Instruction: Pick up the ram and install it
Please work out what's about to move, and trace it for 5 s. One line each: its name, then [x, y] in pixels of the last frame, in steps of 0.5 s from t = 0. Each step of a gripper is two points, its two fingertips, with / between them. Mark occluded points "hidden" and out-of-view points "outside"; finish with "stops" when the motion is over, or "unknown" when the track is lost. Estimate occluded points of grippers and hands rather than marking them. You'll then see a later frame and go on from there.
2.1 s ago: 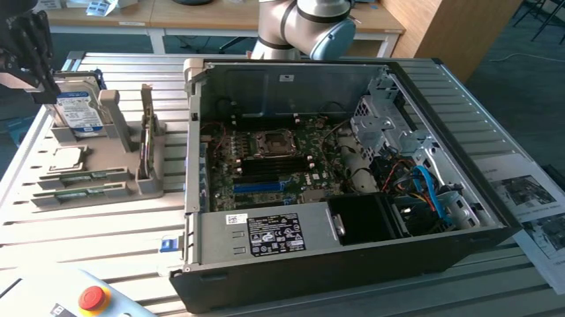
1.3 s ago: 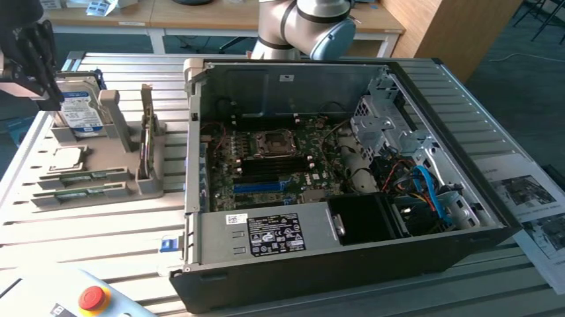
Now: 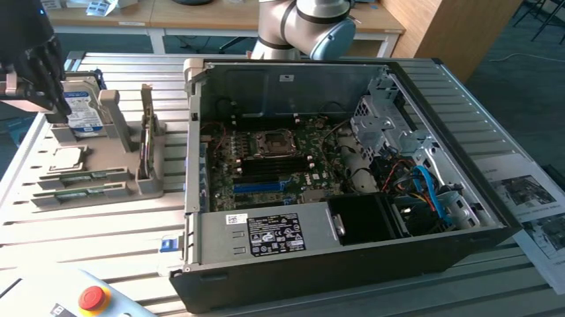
gripper: [64, 117]/[61, 124] [67, 122]/[64, 128] [69, 126]/[67, 132] [72, 130]/[69, 136] [74, 134]/[72, 140] [77, 138]/[75, 144] [79, 141]/[77, 148] [80, 144]/[78, 150] [81, 144]/[79, 150] [80, 146]/[78, 153] [79, 150]/[76, 156]

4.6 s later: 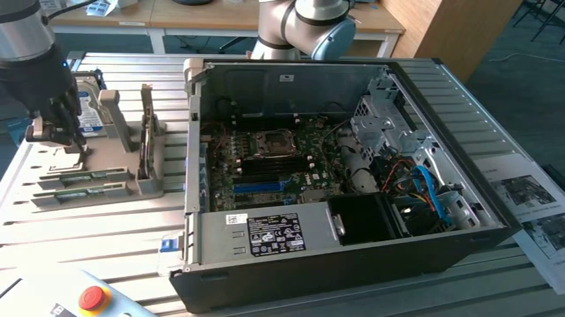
gripper: [79, 147]/[77, 154] [78, 150]/[76, 157] [77, 153]/[75, 159] [77, 153]/[75, 160] [79, 155]/[77, 162] [81, 158]/[79, 165] [83, 162]/[81, 168] [85, 165]/[83, 171] [85, 165]/[83, 171] [84, 168]/[82, 175] [83, 171]/[81, 178]

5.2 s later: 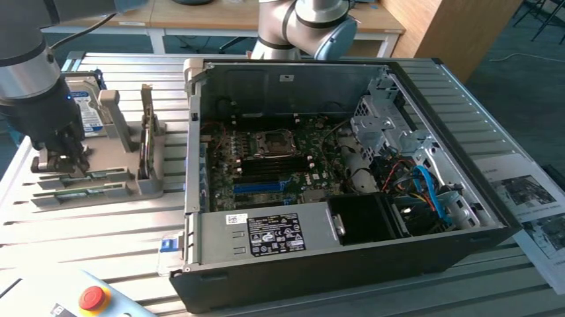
gripper: [83, 171]/[81, 178] [84, 172]/[82, 179] [85, 175]/[84, 181] [87, 177]/[85, 184] [88, 179]/[87, 186] [91, 183]/[89, 190] stops

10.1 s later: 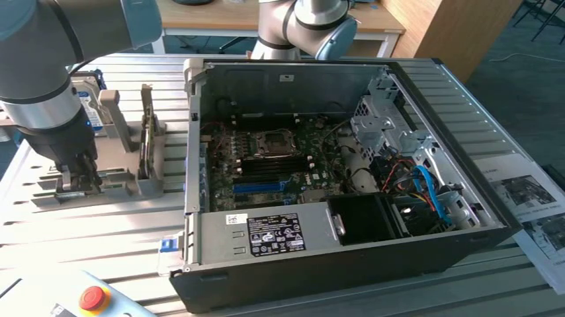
green RAM stick: [80, 192] [80, 192] [80, 192] [80, 192] [80, 192] [80, 192] [80, 191] [78, 189] [76, 187] [74, 185] [71, 182]
gripper: [96, 187]/[95, 193] [96, 187]/[95, 193] [96, 186]/[95, 193] [96, 186]/[95, 193] [96, 188]/[95, 191] [96, 189]/[95, 190] [96, 189]/[95, 190] [95, 189]/[95, 189] [94, 186]/[94, 187] [92, 183]/[91, 184] [89, 179]/[89, 180]

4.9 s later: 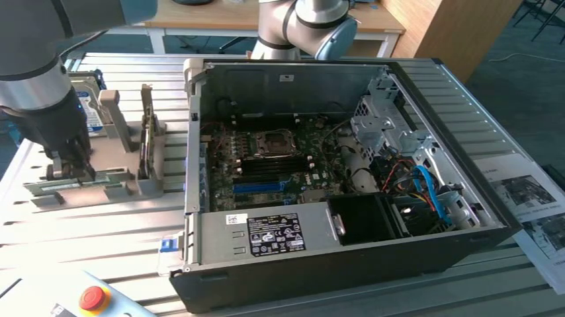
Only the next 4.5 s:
green RAM stick: [72, 183] [68, 178] [64, 174] [58, 166] [52, 159] [45, 152] [39, 145] [34, 139] [29, 132] [24, 125]
gripper: [89, 180]/[89, 181] [86, 175]/[86, 176] [82, 169]/[82, 170] [78, 162]/[78, 163] [73, 155]/[73, 156] [68, 148]/[68, 149] [63, 141]/[63, 142] [59, 135]/[58, 136] [54, 128]/[54, 129] [48, 120]/[48, 121]

